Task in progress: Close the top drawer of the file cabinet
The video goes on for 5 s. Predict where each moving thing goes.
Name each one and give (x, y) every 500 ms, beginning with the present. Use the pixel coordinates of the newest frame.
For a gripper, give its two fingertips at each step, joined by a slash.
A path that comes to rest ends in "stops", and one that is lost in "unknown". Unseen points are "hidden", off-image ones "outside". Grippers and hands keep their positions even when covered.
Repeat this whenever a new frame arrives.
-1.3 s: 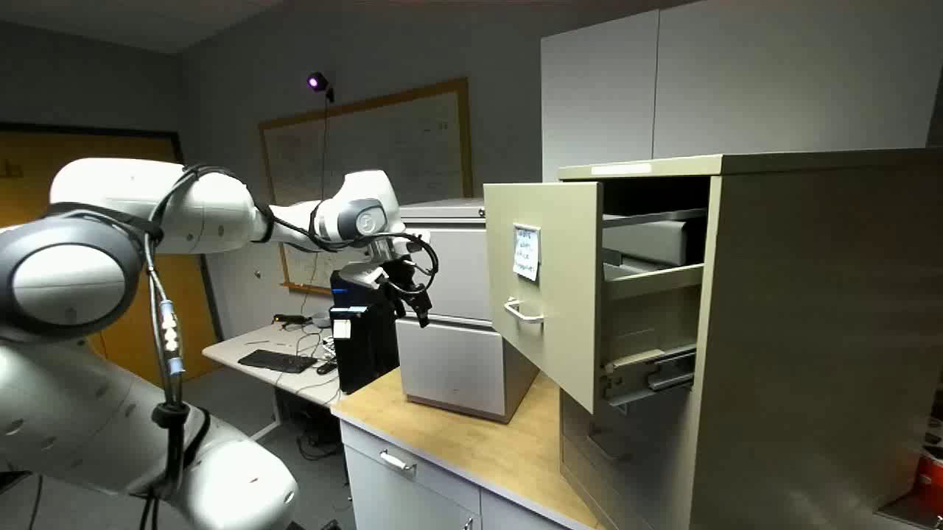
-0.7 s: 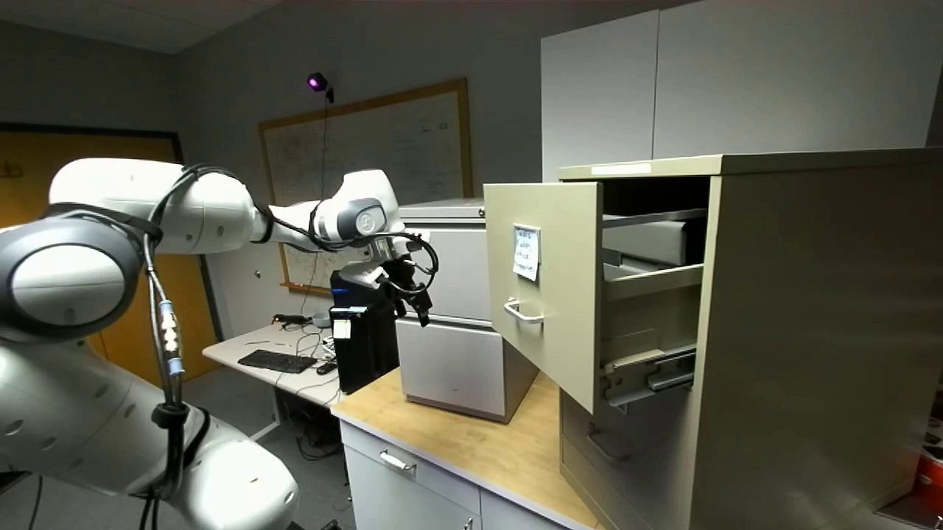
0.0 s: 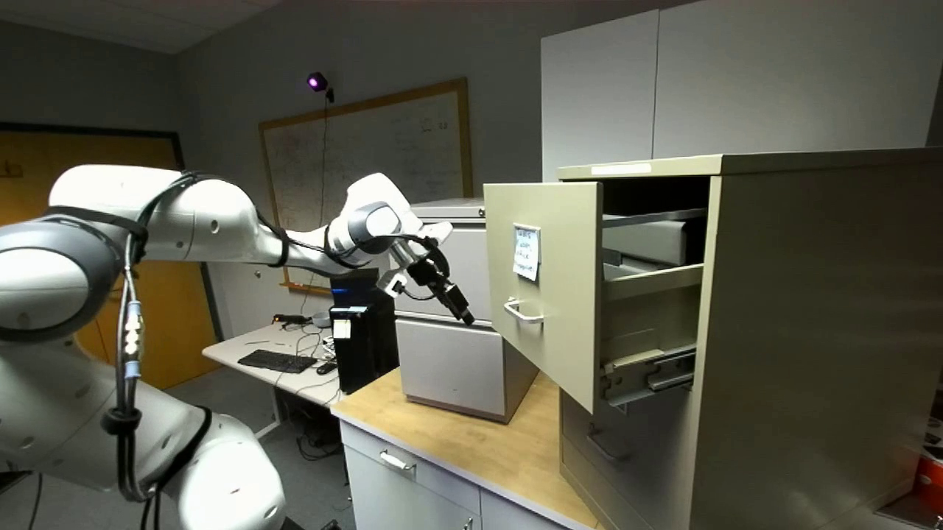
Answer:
beige file drawer: (586, 287) (587, 287) (588, 287) (593, 285) (604, 282) (616, 278) (622, 276) stops
gripper: (470, 322)/(460, 317) (487, 302)/(486, 300) (499, 276)/(499, 276) (504, 276)/(504, 276) (526, 273)/(526, 273) (547, 274)/(547, 274) (554, 278)/(554, 278) (561, 301)/(561, 301) (567, 372)/(567, 372) (573, 385)/(573, 385) (553, 366)/(552, 360)

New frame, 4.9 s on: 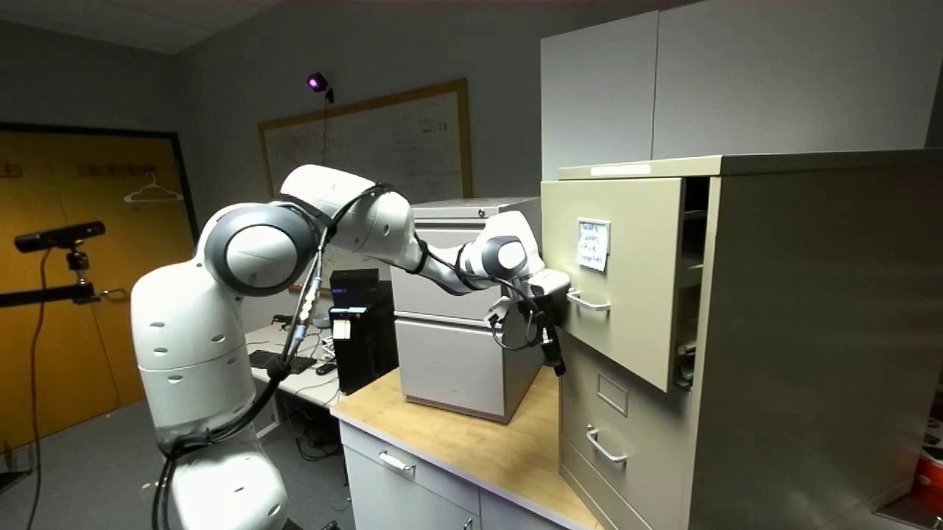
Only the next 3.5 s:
gripper: (563, 374)/(562, 370) (519, 317)/(518, 315) (510, 264)/(509, 264) (555, 256)/(554, 256) (558, 256)/(558, 256) (559, 257)/(559, 257) (562, 257)/(562, 257) (573, 256)/(573, 256)

